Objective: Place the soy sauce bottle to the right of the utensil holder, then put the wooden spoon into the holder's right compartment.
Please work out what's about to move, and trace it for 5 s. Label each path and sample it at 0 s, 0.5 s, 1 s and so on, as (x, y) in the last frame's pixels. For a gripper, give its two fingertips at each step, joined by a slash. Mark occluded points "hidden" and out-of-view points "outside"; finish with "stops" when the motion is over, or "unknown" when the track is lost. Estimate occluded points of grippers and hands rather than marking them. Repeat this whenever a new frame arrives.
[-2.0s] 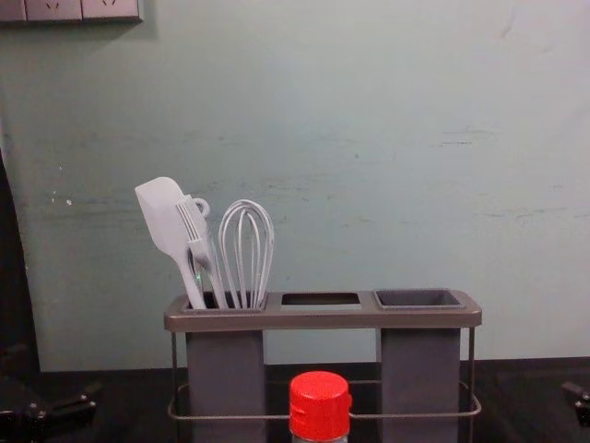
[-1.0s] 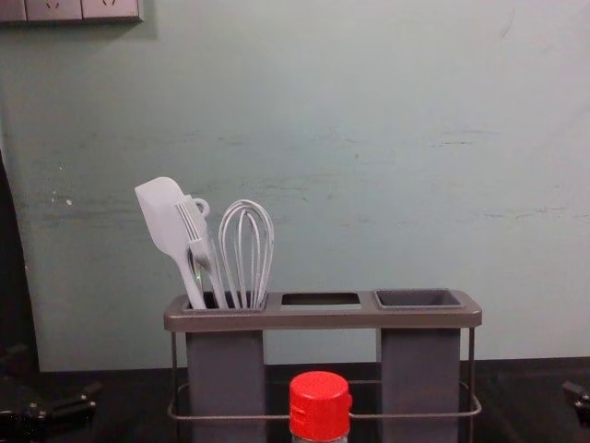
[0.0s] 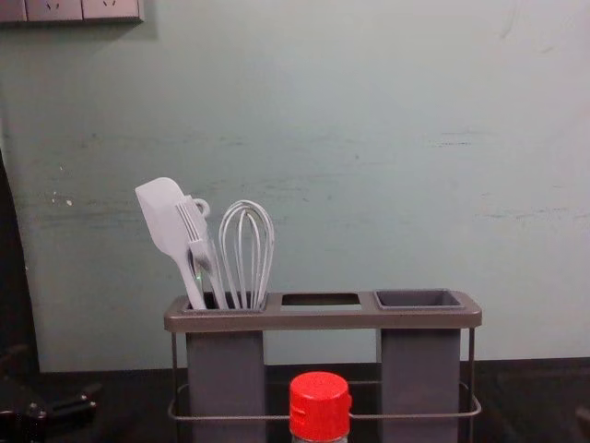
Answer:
soy sauce bottle with red cap: (320, 409) (320, 409) (320, 409) (320, 409) (320, 409) (320, 409) (320, 409) (320, 409) (322, 405) (389, 381) (531, 372)
right gripper: (579, 415)/(588, 378) outside (465, 441)/(535, 401) (357, 441)/(438, 398) (288, 441)/(373, 385) (268, 438)/(351, 381) (265, 433)/(344, 378) (263, 427)/(338, 376) (279, 413)/(342, 379) (357, 347)/(418, 326) (511, 309)/(560, 294)

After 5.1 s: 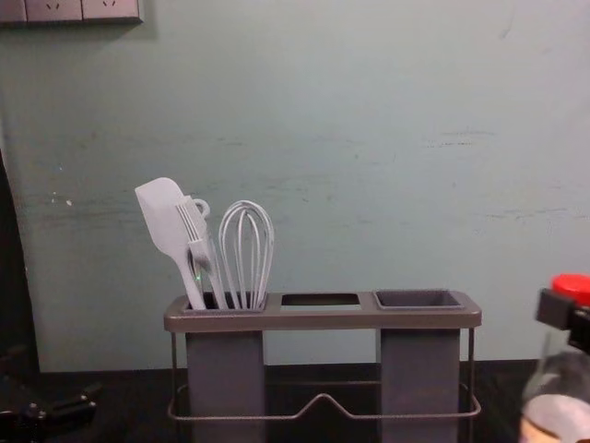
soy sauce bottle with red cap: (561, 372) (565, 368) (549, 371) (531, 368) (525, 364) (529, 365) (521, 369) (514, 371) stops
right gripper: (544, 305)/(588, 291) (551, 295)/(588, 283) (533, 299)/(583, 291) (513, 293)/(561, 288) (508, 285)/(555, 281) (511, 289)/(558, 284) (506, 292)/(550, 285) (502, 275)/(553, 262) (494, 265)/(563, 241) (462, 340)/(537, 303) (433, 418)/(510, 372)

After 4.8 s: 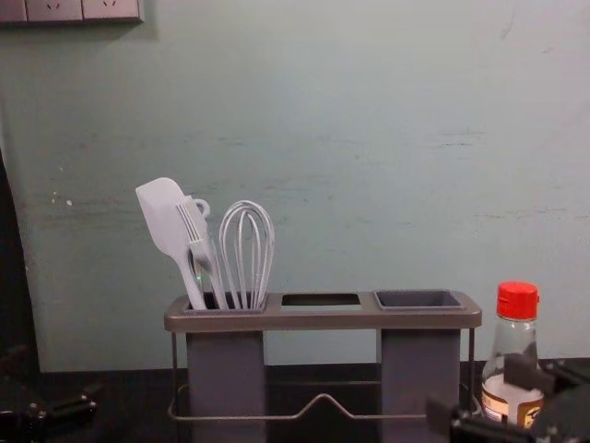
right gripper: (433, 414)/(511, 369) (431, 423)/(509, 377) (432, 419)/(510, 374) (419, 433)/(490, 406) (415, 441)/(479, 441) outside outside outside outside outside outside

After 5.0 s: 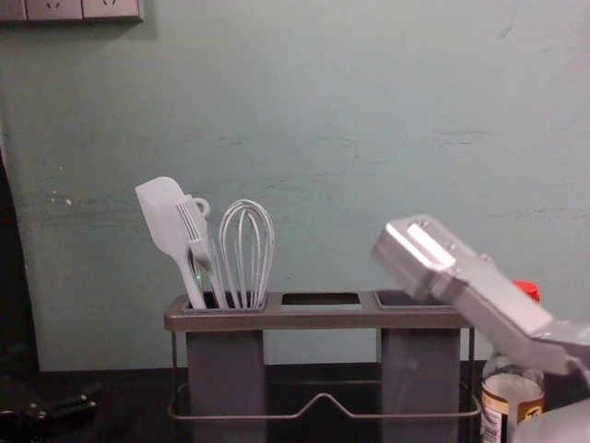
wooden spoon: hidden hidden hidden (559, 63) (557, 62) (525, 83) (462, 119) (419, 125) (397, 157) (392, 213) (395, 238)
right gripper: outside outside outside (504, 97)/(588, 69) (501, 94)/(588, 67) (460, 71)/(555, 43) (393, 47)/(481, 19) (361, 67)/(436, 41) (343, 103)/(415, 82) (340, 157)/(410, 138) (344, 182)/(414, 162)

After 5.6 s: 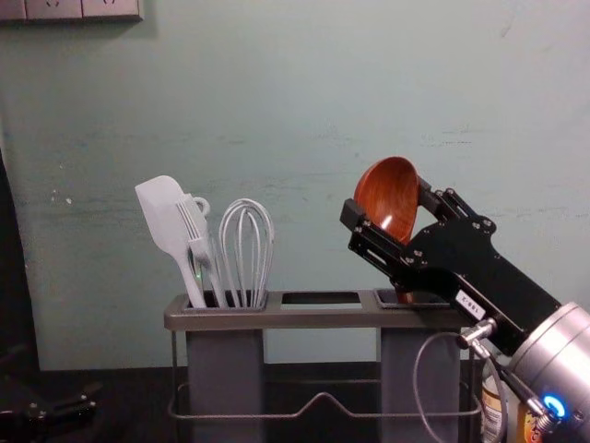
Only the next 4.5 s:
wooden spoon: (398, 267) (401, 287) (394, 290) (386, 289) (381, 288) stops
right gripper: (348, 212)/(418, 189) (359, 157)/(436, 133) (424, 119)/(490, 95) (503, 85)/(552, 62) (555, 110)/(588, 86) (565, 223)/(588, 198) (576, 336)/(588, 309) (577, 326)/(588, 301) (569, 318)/(588, 293) (570, 318)/(588, 293)

